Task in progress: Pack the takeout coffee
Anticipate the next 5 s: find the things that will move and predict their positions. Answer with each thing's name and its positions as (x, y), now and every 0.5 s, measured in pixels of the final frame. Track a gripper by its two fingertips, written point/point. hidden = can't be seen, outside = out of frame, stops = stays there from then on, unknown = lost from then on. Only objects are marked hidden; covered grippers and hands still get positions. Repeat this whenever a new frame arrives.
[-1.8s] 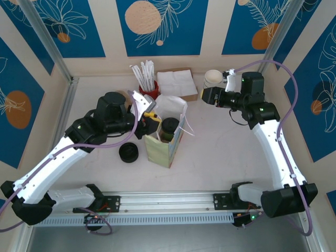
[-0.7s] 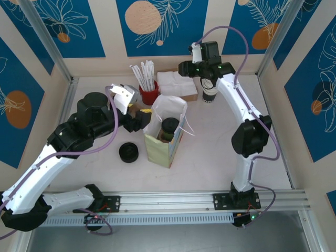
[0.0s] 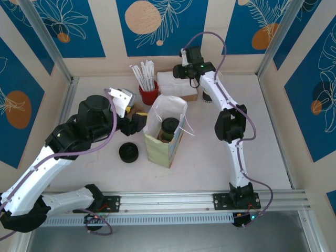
white paper napkin: (176, 83) (176, 83) (176, 83) (176, 83) (175, 78) (176, 66) (176, 54) (177, 56) (178, 76) (171, 98) (169, 109)
robot's left gripper: (133, 107)/(146, 115) (128, 110)/(142, 118) (126, 111)/(140, 120) (127, 112)/(140, 120) (127, 113)/(140, 121) (127, 113)/(140, 121) (125, 114)/(139, 122) (117, 108)/(138, 114) stops
robot's right gripper: (175, 72)/(183, 71) (171, 79)/(179, 78) (171, 83)/(181, 80) (172, 88)/(183, 85) (174, 88)/(180, 86) (175, 83)/(178, 82) (177, 65)/(179, 64) (191, 44)/(191, 45) (183, 78)/(183, 78) (172, 99)/(172, 100) (173, 113)/(173, 114)

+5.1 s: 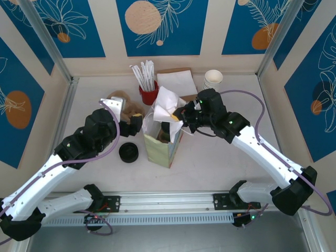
white paper napkin: (169, 111) (163, 110) (161, 111) (161, 112) (163, 114) (166, 121) stops
robot's left gripper: (117, 110)/(139, 115) (117, 110)/(139, 115) (117, 110)/(139, 115) (116, 110)/(138, 115) (113, 111)/(135, 116) (111, 113)/(134, 117) (110, 113)/(133, 118) (98, 109)/(121, 108) (81, 128)/(101, 122) (86, 128)/(105, 125) (97, 124)/(115, 123)
robot's right gripper: (173, 115)/(173, 116) (172, 111)/(177, 118) (173, 101)/(177, 104) (164, 105)/(171, 107) (159, 112)/(164, 112) (163, 117)/(168, 117) (166, 104)/(173, 104) (205, 98)/(218, 100) (218, 113)/(236, 118) (221, 115)/(238, 118) (213, 117)/(230, 117)

